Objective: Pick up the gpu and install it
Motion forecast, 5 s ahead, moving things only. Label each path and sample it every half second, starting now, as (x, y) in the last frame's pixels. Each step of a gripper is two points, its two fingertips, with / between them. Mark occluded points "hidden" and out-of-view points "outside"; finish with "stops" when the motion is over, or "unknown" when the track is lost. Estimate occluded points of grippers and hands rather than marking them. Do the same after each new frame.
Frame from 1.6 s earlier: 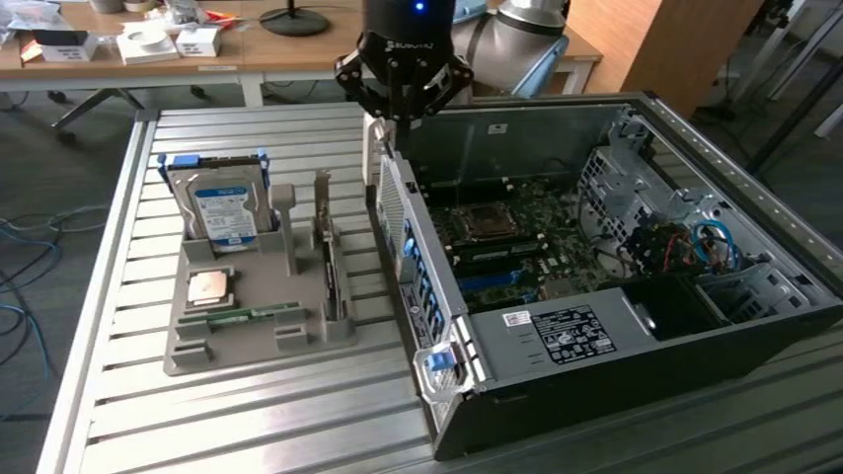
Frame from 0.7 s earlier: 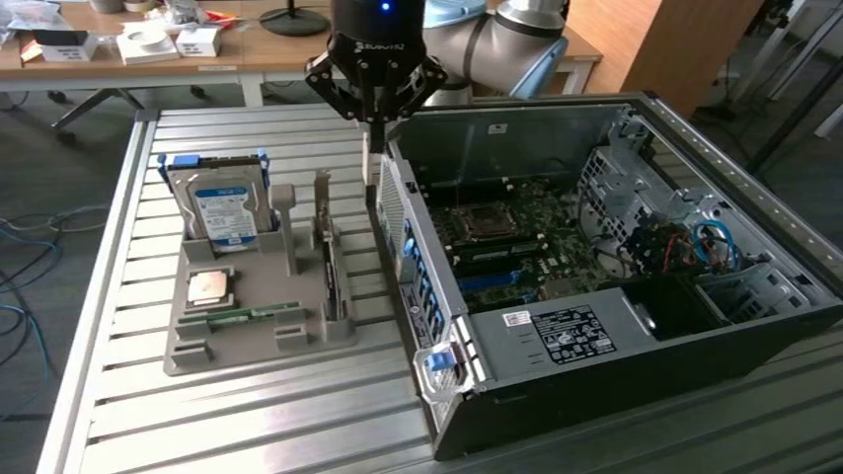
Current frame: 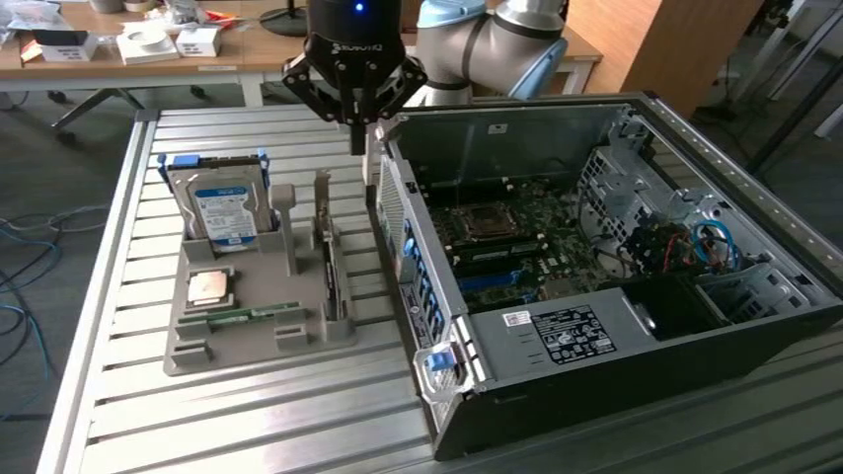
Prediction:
gripper: (356, 151)/(355, 151) (343, 153)/(342, 153) (330, 155)/(330, 155) (317, 157)/(316, 157) (313, 157)/(313, 157) (313, 157)/(313, 157) (313, 159)/(313, 159) (315, 165)/(314, 165) (316, 173)/(316, 173) stops

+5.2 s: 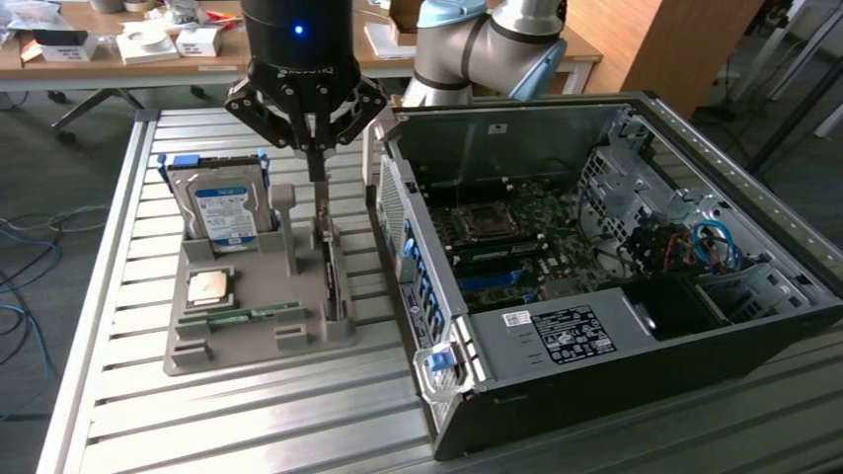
gripper: (317, 178)/(317, 178) (317, 178)/(317, 178) (322, 178)/(311, 178) (332, 177)/(301, 178) (337, 176)/(297, 178) (337, 180)/(297, 183) (337, 187)/(298, 190) (337, 194)/(299, 196) (337, 199)/(300, 202) (338, 204)/(300, 207) (338, 209)/(301, 212)

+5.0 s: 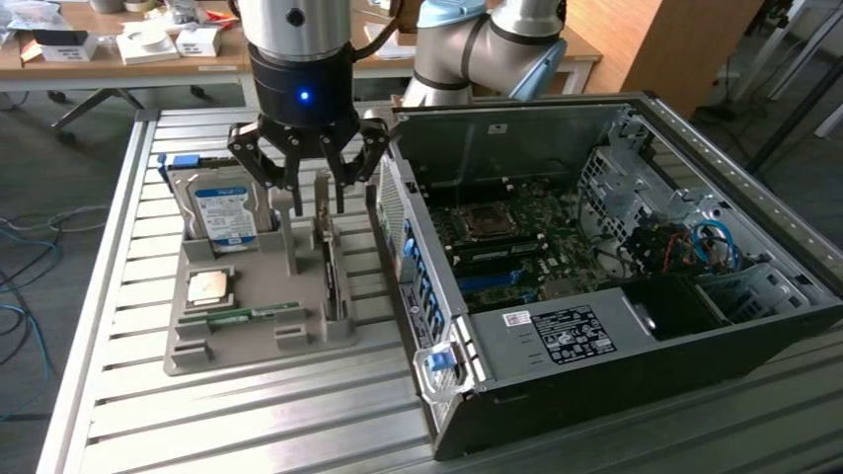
gripper: (338, 209)/(301, 212) (338, 214)/(301, 217) (338, 218)/(302, 221) (338, 221)/(303, 224) (339, 225)/(303, 228) (339, 228)/(303, 231) (339, 231)/(304, 234) (339, 235)/(304, 238) stops

